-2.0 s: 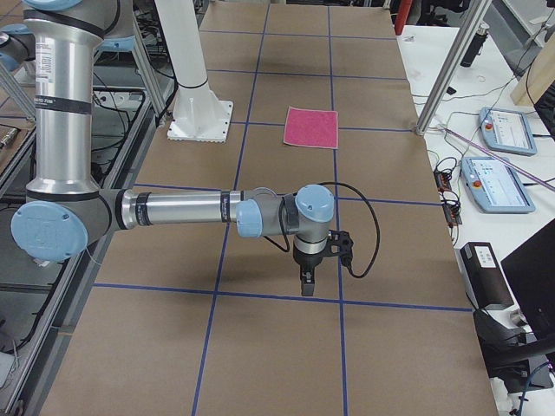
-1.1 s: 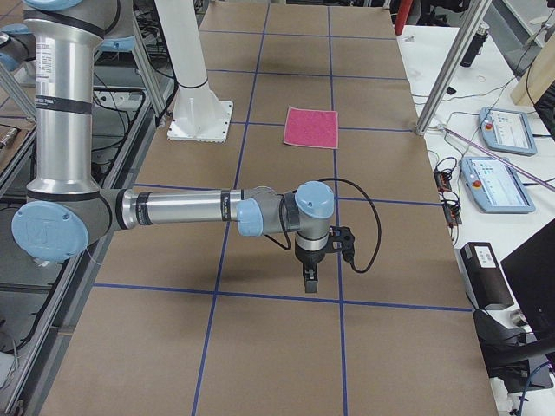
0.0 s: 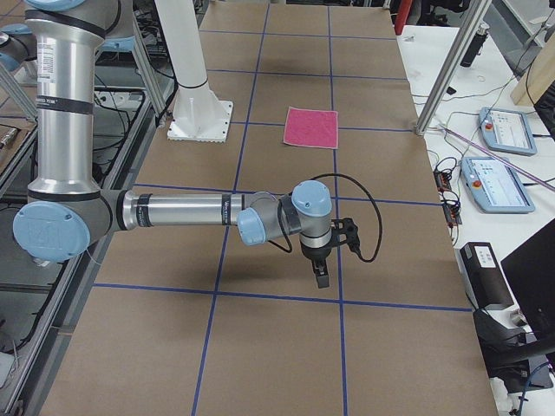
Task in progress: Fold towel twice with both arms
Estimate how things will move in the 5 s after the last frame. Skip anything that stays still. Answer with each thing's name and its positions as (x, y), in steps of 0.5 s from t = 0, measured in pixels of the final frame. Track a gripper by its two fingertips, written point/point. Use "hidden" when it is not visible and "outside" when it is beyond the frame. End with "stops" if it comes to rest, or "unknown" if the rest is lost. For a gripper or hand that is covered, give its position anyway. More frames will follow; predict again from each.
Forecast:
robot's left gripper: outside outside/(331, 2) (336, 19)/(333, 24) (330, 36)/(330, 39) (318, 55)/(322, 58) (307, 70)/(314, 72) (298, 84)/(306, 86) (294, 96)/(303, 98) (293, 101)/(301, 103) (291, 104)/(298, 107) (291, 106)/(297, 108)
robot's right gripper: (315, 259)/(321, 286) (320, 241)/(326, 268) (326, 207)/(328, 232) (325, 170)/(322, 193) (321, 144)/(314, 164) (313, 129)/(301, 147) (305, 119)/(293, 136) (303, 119)/(290, 137) stops

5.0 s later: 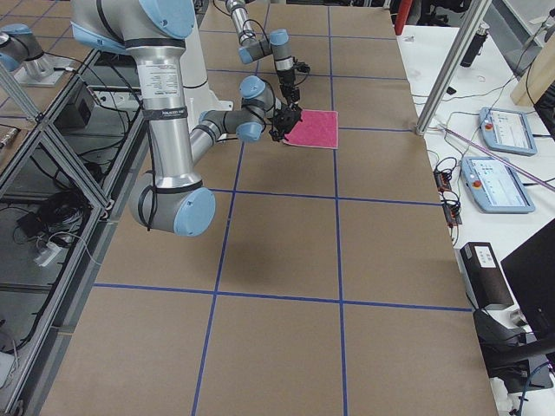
robot's right gripper: (301, 122)/(288, 139) (301, 121)/(288, 139) (301, 121)/(288, 138) (301, 121)/(288, 138) (300, 123)/(287, 140) (296, 129)/(284, 146) (297, 128)/(286, 143) (295, 135)/(286, 145) (292, 136)/(284, 146) stops

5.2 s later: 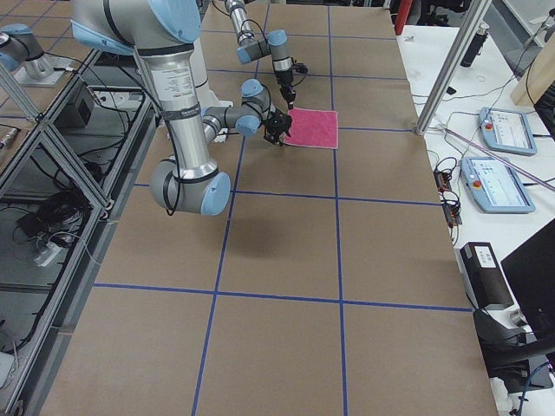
robot's left gripper: (292, 109)/(292, 109) (292, 109)/(292, 109) (292, 109)/(292, 109) (291, 108)/(292, 108) (287, 100)/(287, 100) (289, 95)/(289, 95) (295, 94)/(295, 94) (303, 96)/(303, 96) (308, 96)/(308, 96) (313, 99)/(313, 99) (314, 100)/(315, 100)
robot's right gripper: (289, 137)/(282, 144) (287, 140)/(285, 143) (287, 140)/(286, 141) (287, 138)/(287, 138) (287, 128)/(286, 128) (287, 124)/(287, 124) (294, 125)/(294, 125) (301, 123)/(300, 123) (307, 123)/(307, 123) (311, 124)/(311, 124) (316, 126)/(316, 126)

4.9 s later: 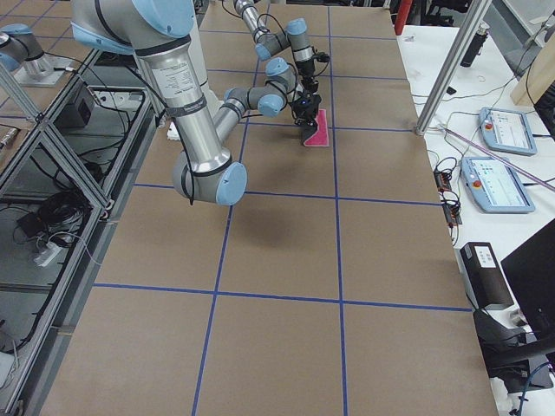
robot's left gripper: (314, 100)/(314, 100) (315, 100)/(315, 100) (316, 100)/(316, 100) (317, 101)/(317, 101) (321, 103)/(321, 103) (324, 102)/(324, 102) (326, 96)/(332, 99) (327, 96)/(335, 98) (323, 98)/(330, 102) (323, 105)/(328, 108) (320, 110)/(323, 111)
robot's right gripper: (315, 126)/(315, 126) (319, 128)/(319, 128) (320, 129)/(320, 129) (321, 130)/(321, 130) (323, 130)/(323, 130) (328, 128)/(324, 132) (332, 126)/(325, 135) (332, 126)/(324, 136) (331, 123)/(321, 138) (333, 126)/(325, 142) (335, 127)/(326, 144)

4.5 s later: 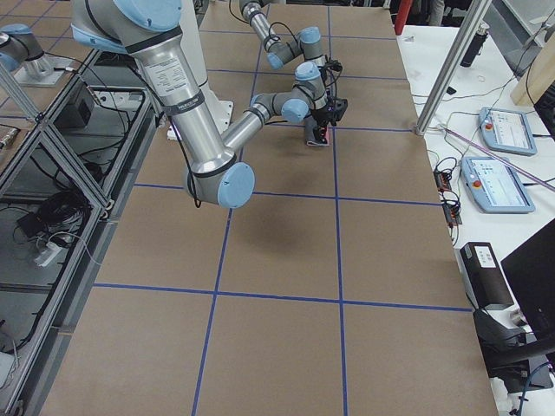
robot's left gripper: (323, 105)/(328, 108) (320, 110)/(323, 111) (320, 111)/(320, 111) (322, 111)/(322, 111) (333, 109)/(333, 109) (344, 108)/(344, 108) (332, 101)/(334, 102) (316, 87)/(322, 91) (313, 88)/(321, 91) (310, 94)/(320, 95) (306, 100)/(316, 100)
robot's right gripper: (333, 125)/(325, 141) (335, 127)/(326, 144) (334, 128)/(326, 144) (334, 128)/(326, 144) (334, 128)/(326, 144) (334, 128)/(326, 145) (335, 129)/(328, 146) (342, 140)/(337, 157) (349, 158)/(349, 177) (349, 163)/(350, 182) (349, 163)/(350, 182)

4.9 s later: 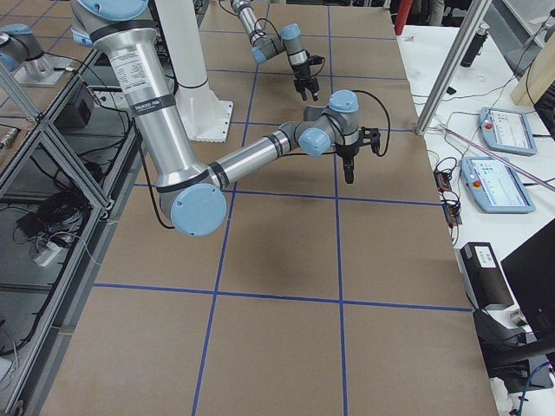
robot's left gripper: (306, 99)/(317, 99) (305, 104)/(312, 104) (303, 107)/(310, 108) (304, 108)/(310, 109) (305, 107)/(311, 108) (306, 106)/(312, 107) (307, 107)/(312, 107) (308, 107)/(310, 108) (309, 107)/(309, 107) (311, 108)/(311, 108) (313, 109)/(314, 109)

